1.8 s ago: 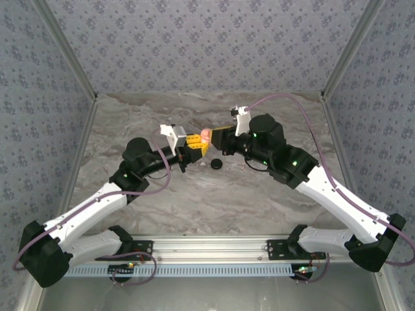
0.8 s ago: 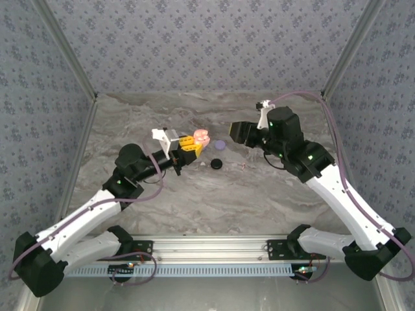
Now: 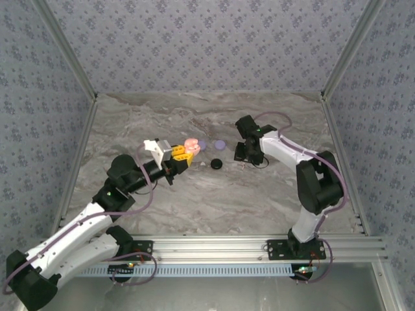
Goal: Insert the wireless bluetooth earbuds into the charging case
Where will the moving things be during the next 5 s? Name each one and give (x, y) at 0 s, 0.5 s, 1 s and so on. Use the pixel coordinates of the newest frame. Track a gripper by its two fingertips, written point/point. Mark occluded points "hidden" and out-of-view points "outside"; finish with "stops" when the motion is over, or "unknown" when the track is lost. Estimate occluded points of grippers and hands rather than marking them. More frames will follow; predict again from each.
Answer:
pink charging case: (192, 147) (189, 149) (189, 150) (189, 152) (190, 152) (200, 152) (206, 152) stops
pink earbud: (194, 147) (191, 149) (191, 150) (191, 152) (192, 152) (202, 151) (207, 151) hidden hidden hidden hidden
robot's left gripper: (190, 150)/(192, 153) (187, 152)/(189, 155) (187, 153)/(189, 156) (187, 155)/(189, 158) (187, 155)/(190, 158) (198, 154)/(200, 156) (204, 154)/(206, 157) stops
robot's right gripper: (240, 158)/(251, 161) (239, 159)/(248, 161) (239, 162)/(247, 164) (242, 163)/(247, 164) (240, 155)/(245, 156) (228, 131)/(233, 131) (212, 134)/(216, 132) (205, 141)/(209, 138) (203, 142)/(207, 140) (203, 144)/(207, 141) (202, 147)/(206, 144)

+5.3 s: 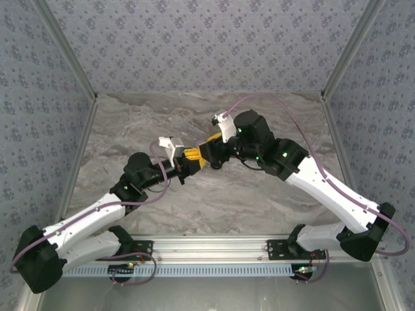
pink charging case: (205, 152) (205, 151) (204, 151) (205, 152) (205, 152) (202, 156) (199, 160) (199, 163) stops
robot's left gripper: (204, 153)/(205, 156) (204, 153)/(206, 156) (204, 152)/(206, 155) (205, 152)/(206, 155) (204, 153)/(205, 155) (190, 152)/(192, 152) (195, 159)/(198, 159) (198, 165)/(200, 165) (196, 167)/(202, 166) (189, 161)/(200, 160) (145, 143)/(168, 142)
robot's right gripper: (200, 147)/(209, 141) (207, 146)/(221, 139) (198, 151)/(207, 145) (200, 153)/(209, 144) (208, 146)/(223, 138) (243, 140)/(265, 142) (249, 142)/(271, 146) (249, 144)/(271, 149) (249, 145)/(270, 149) (267, 142)/(290, 148) (292, 151)/(316, 161)

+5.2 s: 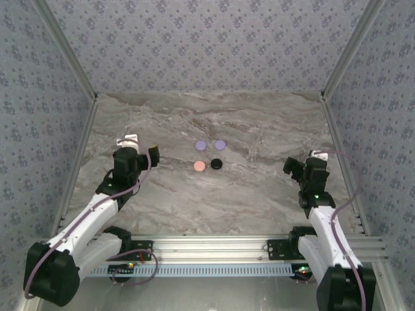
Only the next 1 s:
robot's left gripper: (128, 150)/(152, 147) (118, 149)/(142, 148) (117, 152)/(139, 151)
robot's right gripper: (292, 160)/(315, 169) (281, 154)/(303, 157) (278, 148)/(300, 149)

